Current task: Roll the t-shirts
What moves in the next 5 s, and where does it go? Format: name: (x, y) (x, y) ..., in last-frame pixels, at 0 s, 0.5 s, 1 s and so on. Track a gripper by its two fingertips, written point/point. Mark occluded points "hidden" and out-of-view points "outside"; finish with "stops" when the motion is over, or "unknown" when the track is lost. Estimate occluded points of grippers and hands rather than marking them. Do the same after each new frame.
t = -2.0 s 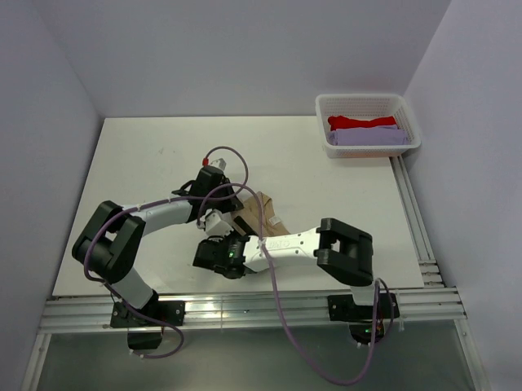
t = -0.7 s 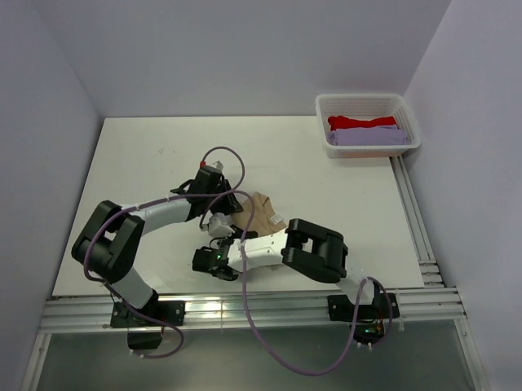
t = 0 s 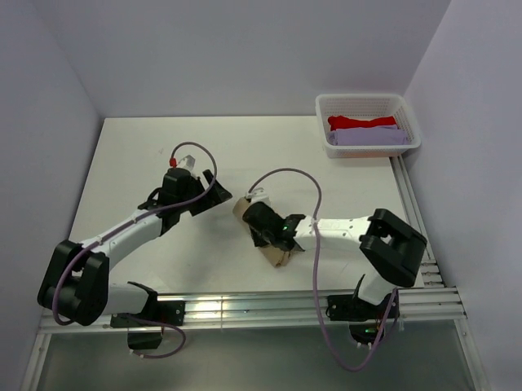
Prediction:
robot's left gripper: (212, 204)/(231, 195) (216, 214)/(233, 207) (222, 216)/(239, 210) (230, 208)/(246, 202) (242, 207)/(242, 207) (232, 215)/(232, 215) (232, 224)/(232, 223) (234, 223)/(235, 223) stops
robot's right gripper: (254, 237)/(258, 235) (253, 231)/(256, 231) (254, 231)/(256, 231) (254, 232)/(256, 232) (254, 232)/(257, 232) (255, 229)/(269, 228) (276, 226)/(296, 226) (287, 243)/(305, 247) (284, 242)/(297, 247) (286, 242)/(295, 247) (289, 238)/(289, 238)

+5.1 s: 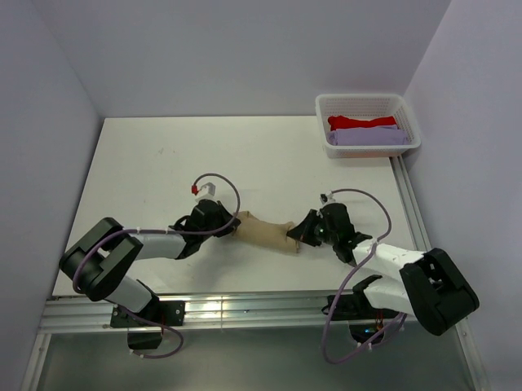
tan t-shirt: (266, 233) (266, 224) (266, 227) (266, 229) (266, 229) (266, 228) (267, 224) (288, 171) (311, 137) (299, 136) (275, 144)
white plastic basket: (366, 125) (366, 125) (366, 125) (366, 125) (366, 125) (366, 125) (366, 125) (366, 125) (366, 125) (344, 135) (315, 149)
red rolled t-shirt: (361, 123) (361, 123) (361, 123) (361, 123) (361, 123) (361, 123) (361, 123) (361, 123) (361, 123) (340, 133) (311, 148)
purple rolled t-shirt: (369, 137) (369, 137) (369, 137) (369, 137) (369, 137) (369, 137) (369, 137) (369, 137) (369, 137) (347, 148) (318, 163)
robot's left gripper: (238, 222)/(239, 222) (236, 221)/(236, 221) (237, 225)/(238, 225) (227, 229)/(241, 224) (224, 232)/(238, 226) (237, 229)/(240, 228) (240, 222)/(240, 222) (263, 171)/(264, 171) (294, 130)/(294, 130) (309, 122)/(309, 122) (277, 129)/(277, 129)
robot's right gripper: (289, 233)/(289, 233) (288, 215)/(288, 215) (290, 223)/(291, 223) (291, 223)/(292, 223) (291, 222)/(291, 222) (291, 222)/(291, 222) (291, 212)/(291, 213) (313, 154)/(314, 154) (335, 127)/(335, 127) (334, 127)/(335, 127) (305, 144)/(306, 145)

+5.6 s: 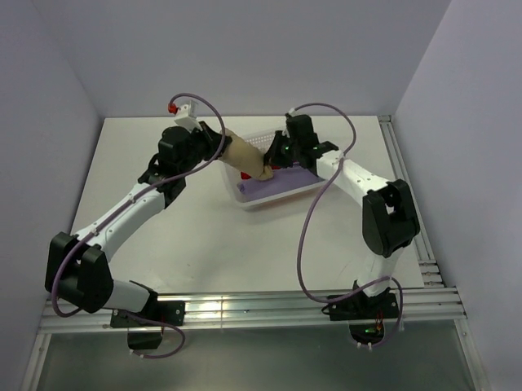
tan t-shirt: (245, 155) (260, 153) (271, 148) stops
robot's left gripper: (229, 138)/(230, 138) (241, 152)/(241, 152) (247, 146)/(247, 146) (246, 150)/(247, 149) (239, 148)/(250, 145) (234, 129)/(247, 125) (257, 147)/(265, 146) (255, 145)/(267, 143) (227, 134)/(252, 128) (205, 184)/(227, 177) (220, 196)/(233, 190)
robot's right gripper: (263, 161)/(263, 161) (291, 136)/(291, 137) (292, 137)/(293, 138) (293, 137)/(294, 138) (293, 132)/(304, 136) (287, 122)/(295, 124) (284, 140)/(287, 141) (286, 140)/(291, 141) (294, 128)/(310, 133) (309, 179)/(325, 184) (296, 201)/(307, 203)

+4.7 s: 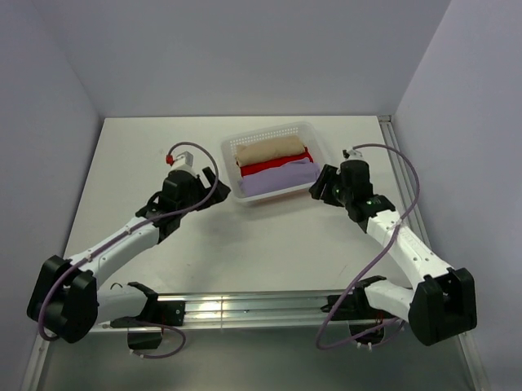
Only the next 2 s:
tan t-shirt: (270, 150) (269, 146) (259, 123) (258, 119) (258, 119)
white plastic basket: (277, 162) (275, 158) (265, 136) (263, 132) (263, 132)
red rolled t-shirt: (275, 163) (272, 159) (263, 135) (262, 130) (262, 130)
purple rolled t-shirt: (280, 178) (277, 172) (268, 147) (267, 143) (267, 143)
robot's left gripper: (208, 196)/(229, 188) (227, 185)/(234, 181) (215, 159)/(234, 148) (186, 186)/(207, 177) (175, 210)/(196, 205)
robot's right gripper: (310, 189)/(324, 193) (285, 198)/(296, 200) (272, 161)/(286, 165) (293, 177)/(310, 178) (317, 203)/(335, 204)

